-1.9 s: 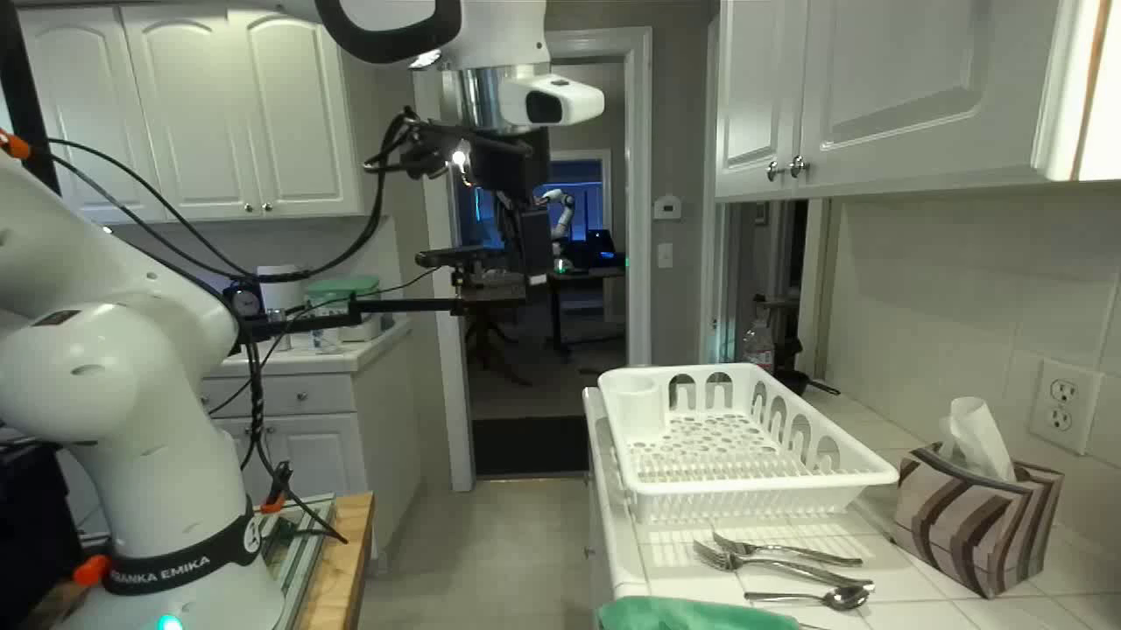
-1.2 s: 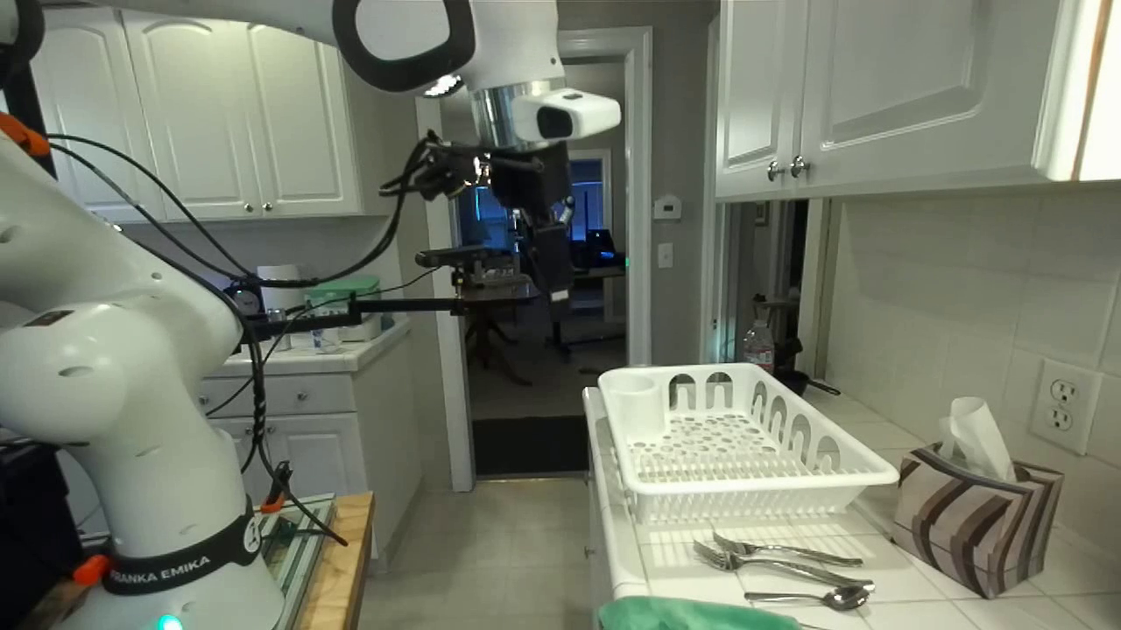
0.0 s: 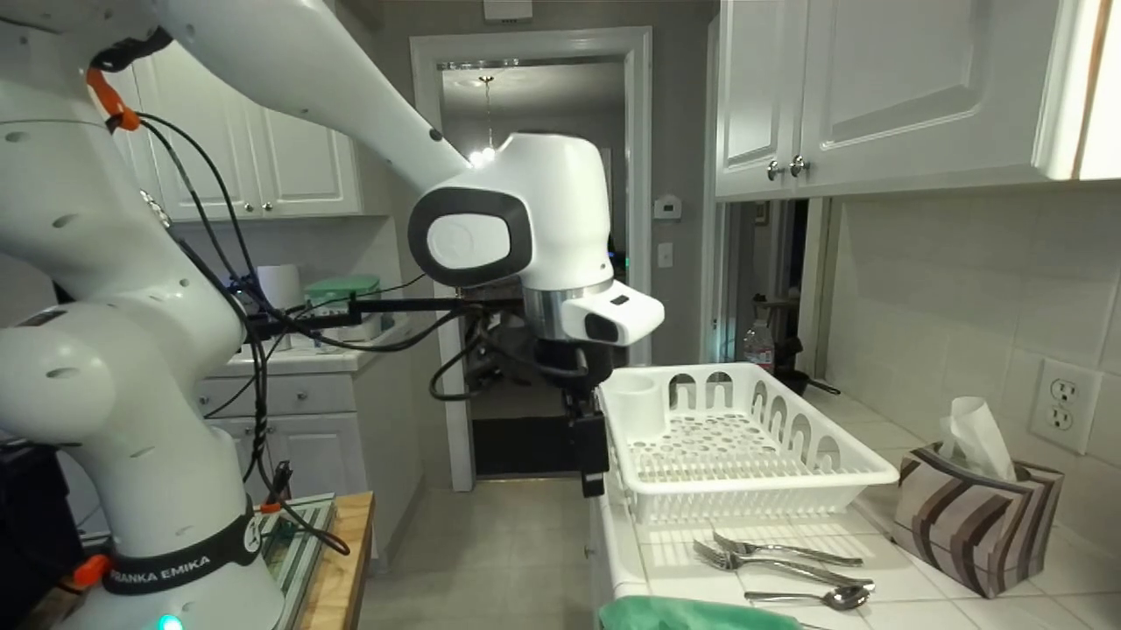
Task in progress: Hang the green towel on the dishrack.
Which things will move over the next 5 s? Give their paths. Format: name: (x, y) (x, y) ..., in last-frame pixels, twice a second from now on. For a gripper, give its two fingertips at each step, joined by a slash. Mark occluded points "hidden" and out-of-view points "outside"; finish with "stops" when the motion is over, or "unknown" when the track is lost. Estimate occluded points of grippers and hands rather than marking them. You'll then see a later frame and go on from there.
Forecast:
green towel: (694, 619) (694, 619) (694, 619) (694, 619) (694, 619) (693, 619) (692, 619) (690, 619) (675, 607) (668, 568) (673, 503)
gripper: (595, 493)/(582, 446) (596, 535)/(580, 483) (596, 550)/(582, 498) (608, 593)/(591, 538) (620, 628)/(601, 573) outside/(618, 581) outside/(629, 598) (641, 623)/(637, 614) (622, 599)/(621, 595) (618, 533)/(616, 530) (653, 456)/(650, 454)

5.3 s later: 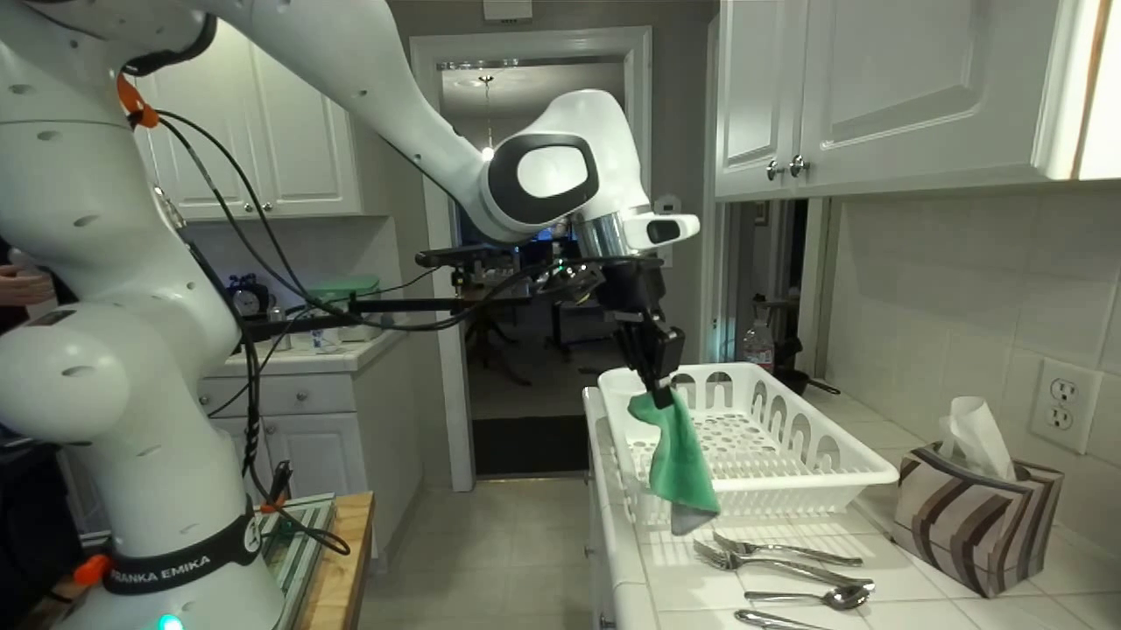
green towel: (676, 460) (664, 433) (651, 405) (642, 401) (634, 414) (626, 422) (626, 435) (628, 446) stops
gripper: (666, 408)/(663, 407) (660, 357)/(657, 356) (642, 352)/(639, 352) (637, 368)/(634, 367) (625, 382)/(623, 382) (612, 390)/(609, 390) (611, 387)/(597, 386) (617, 382)/(585, 380) (604, 389)/(572, 378) (604, 406)/(575, 391) (607, 429)/(578, 411)

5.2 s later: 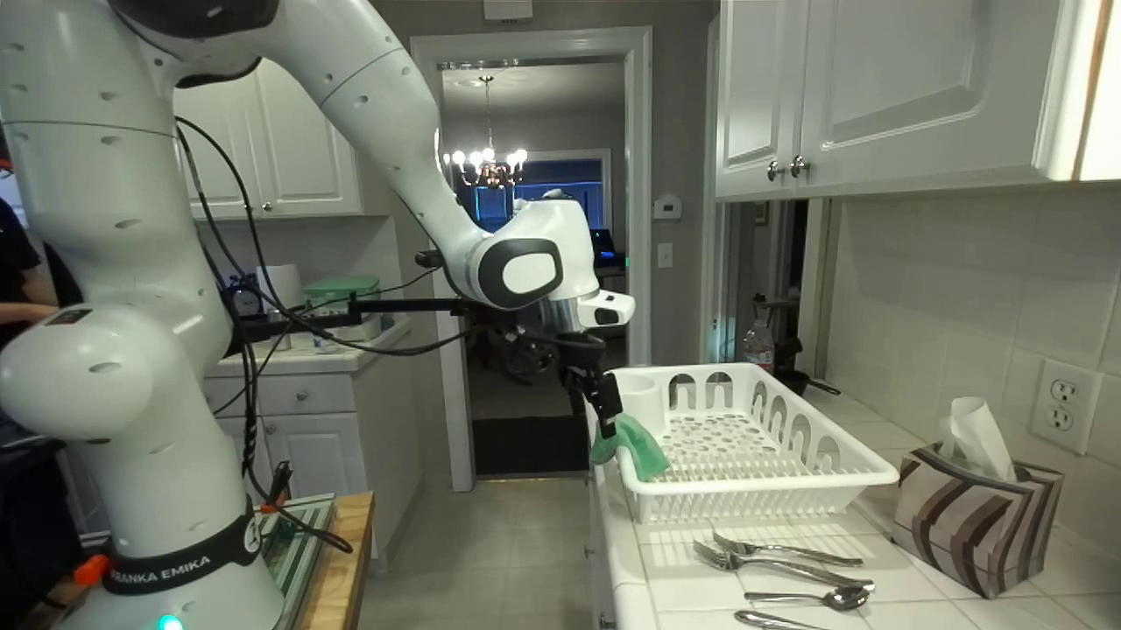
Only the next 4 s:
gripper: (609, 435)/(582, 415) (609, 447)/(588, 428) (604, 451)/(596, 444) (599, 451)/(598, 450) (586, 458)/(586, 457) (580, 460)/(579, 460) (580, 462)/(574, 456) (579, 444)/(561, 424) (589, 415)/(569, 390)

